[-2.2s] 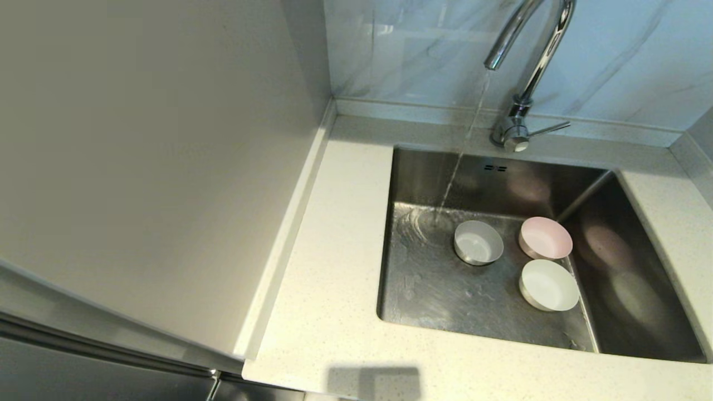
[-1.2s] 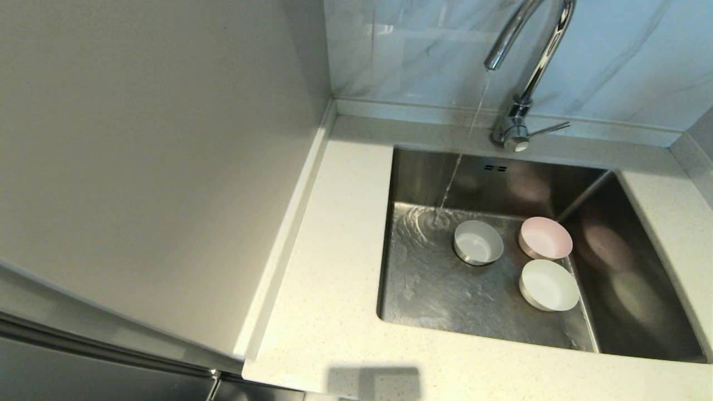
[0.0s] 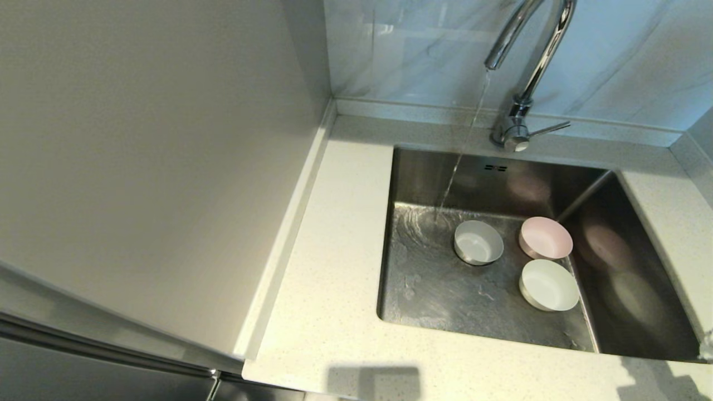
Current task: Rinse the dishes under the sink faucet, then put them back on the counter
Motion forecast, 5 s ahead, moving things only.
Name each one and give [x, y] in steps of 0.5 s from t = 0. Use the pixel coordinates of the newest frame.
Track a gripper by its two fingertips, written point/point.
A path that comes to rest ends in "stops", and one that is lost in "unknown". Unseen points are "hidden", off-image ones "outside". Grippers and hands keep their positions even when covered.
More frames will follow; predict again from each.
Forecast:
robot's right gripper: [710, 332]/[712, 332] [641, 200]/[642, 200] [567, 137]/[568, 137] [557, 128]/[558, 128] [554, 131]/[555, 131] [561, 138]/[562, 137] [584, 184]/[585, 184] [590, 232]/[591, 232] [556, 232]/[557, 231] [546, 240]/[547, 240] [521, 246]/[547, 241]

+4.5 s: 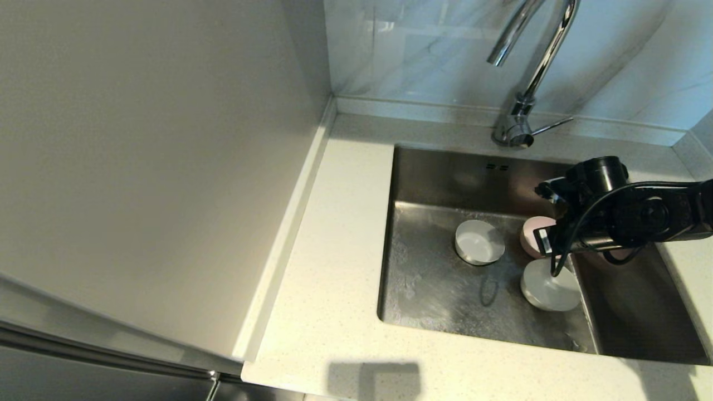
grey bowl: [479, 243] [479, 243] [479, 243] [479, 243] [479, 243] [479, 243] [487, 244] [524, 222] [578, 187] [633, 152] [656, 153]
robot's right gripper: [545, 241]/[546, 240] [520, 246]/[547, 241] [496, 240]/[533, 241] [481, 248]/[518, 249] [473, 242]/[510, 243] [484, 249]/[504, 250] [508, 251]/[509, 251] [547, 223]/[549, 223] [657, 156]/[658, 156] [671, 134]/[673, 134] [684, 158]/[686, 158]

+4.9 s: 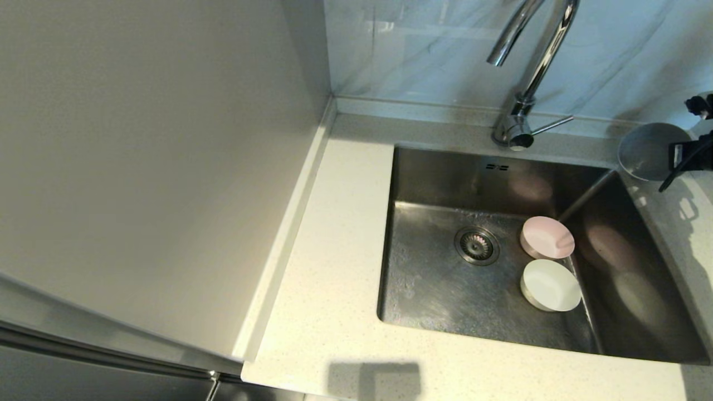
pink bowl: [546, 239] [546, 239] [546, 239] [546, 239] [546, 239] [546, 239] [546, 239] [547, 238] [551, 233] [556, 229] [531, 236]
robot's right gripper: [683, 156]/[685, 156] [679, 158]/[699, 157] [673, 150]/outside [627, 137]/[677, 134] [548, 199]/[587, 184] [517, 218]/[555, 202] [517, 228]/[553, 213] [517, 240]/[551, 223] [518, 236]/[546, 221] [536, 231]/[536, 231] [562, 211]/[563, 211]

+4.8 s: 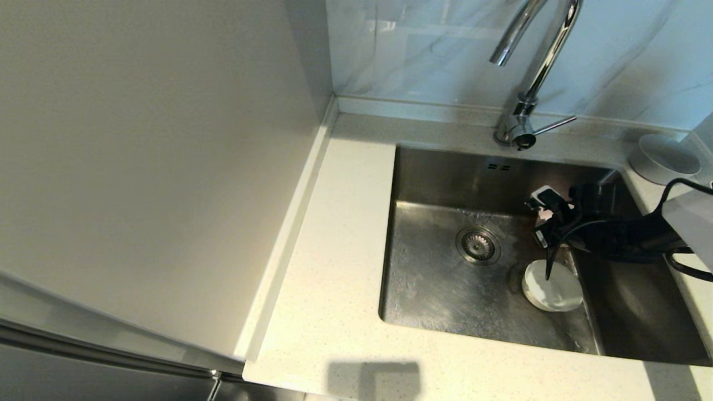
pink bowl: [558, 226] [489, 250] [420, 274] [447, 274] [450, 281] stops
robot's right gripper: [548, 223]/[549, 222] [597, 199]/[598, 199] [645, 210]/[646, 210] [647, 209]/[649, 208] [594, 227]/[594, 226] [566, 245]/[567, 244] [550, 256]/[572, 242] [544, 268]/[569, 246] [553, 263]/[572, 235] [561, 270]/[579, 241] [560, 282]/[576, 252]

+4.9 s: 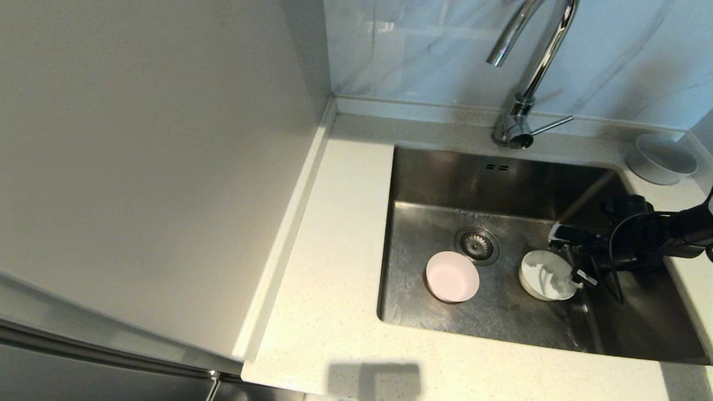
white bowl: [548, 276] [551, 277] [553, 277] [552, 271] [538, 239] [562, 214] [625, 195] [678, 188] [682, 193] [687, 198] [689, 202]
robot's right gripper: [561, 282]/[577, 252] [558, 279]/[571, 255] [561, 265]/[562, 264] [558, 255]/[558, 254] [554, 224]/[555, 223] [577, 200]/[577, 199] [663, 175]/[664, 174] outside outside outside [710, 178]/outside

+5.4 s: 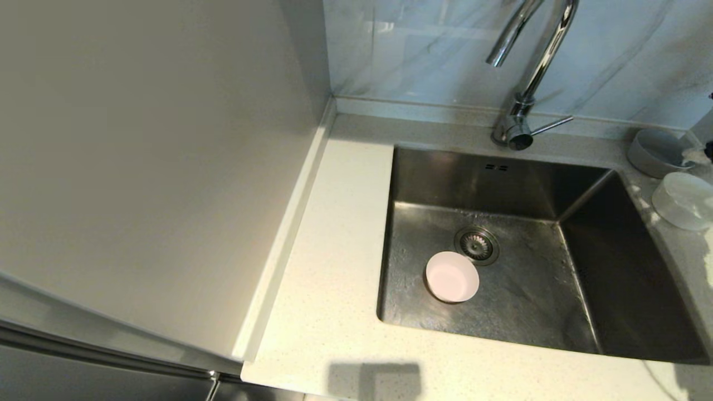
pink bowl: [452, 277] [452, 277] [452, 277] [452, 277] [452, 277] [452, 277] [452, 277] [452, 277] [453, 276] [460, 269] [469, 260]
robot's right gripper: [685, 155]/outside [596, 194]/[636, 172] [525, 234]/[555, 211] [495, 251]/[520, 225] [480, 277]/[503, 249] [455, 279]/[481, 251] [451, 281]/[477, 256] [455, 281]/[480, 258] [463, 275]/[478, 262] [473, 262]/[474, 261] [498, 234]/[499, 234]

